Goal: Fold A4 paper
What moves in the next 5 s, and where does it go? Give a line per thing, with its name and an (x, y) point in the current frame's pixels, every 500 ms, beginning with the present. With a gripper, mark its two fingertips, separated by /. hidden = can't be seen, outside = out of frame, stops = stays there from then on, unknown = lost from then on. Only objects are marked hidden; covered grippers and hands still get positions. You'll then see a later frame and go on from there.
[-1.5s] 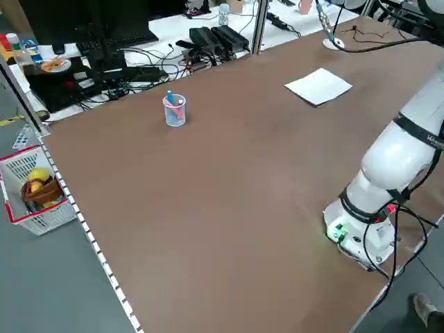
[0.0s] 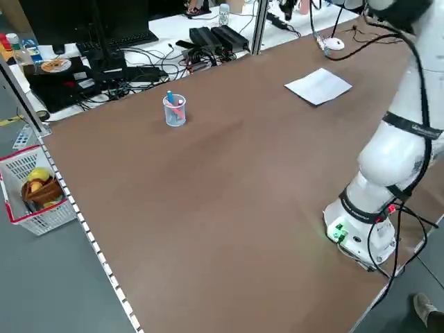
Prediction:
left gripper: (287, 20)/(290, 19) (289, 43)/(292, 42) (291, 66)/(295, 64) (293, 83)/(297, 80) (295, 90)/(297, 89) stops
right gripper: outside outside outside (343, 72)/(339, 68) (340, 77)/(338, 74) (339, 75)/(338, 73) (339, 72)/(337, 70) (337, 70)/(336, 68) (336, 68)/(334, 66) (334, 66)/(332, 64) (332, 65)/(330, 63)

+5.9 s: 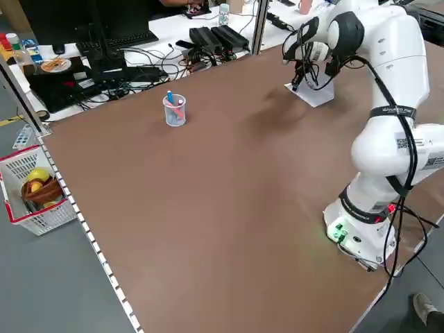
left gripper: (293, 91)/(296, 89) (287, 90)/(289, 89) (280, 88)/(282, 87) (272, 83)/(275, 82) (263, 77)/(266, 76) (254, 70)/(257, 69) (237, 64)/(240, 63) (214, 59)/(218, 58) outside outside outside
right gripper: (328, 76)/(326, 74) (328, 88)/(326, 86) (327, 95)/(325, 93) (324, 94)/(322, 92) (320, 91)/(318, 89) (316, 88)/(314, 87) (312, 84)/(310, 83) (308, 79)/(306, 78) outside outside outside

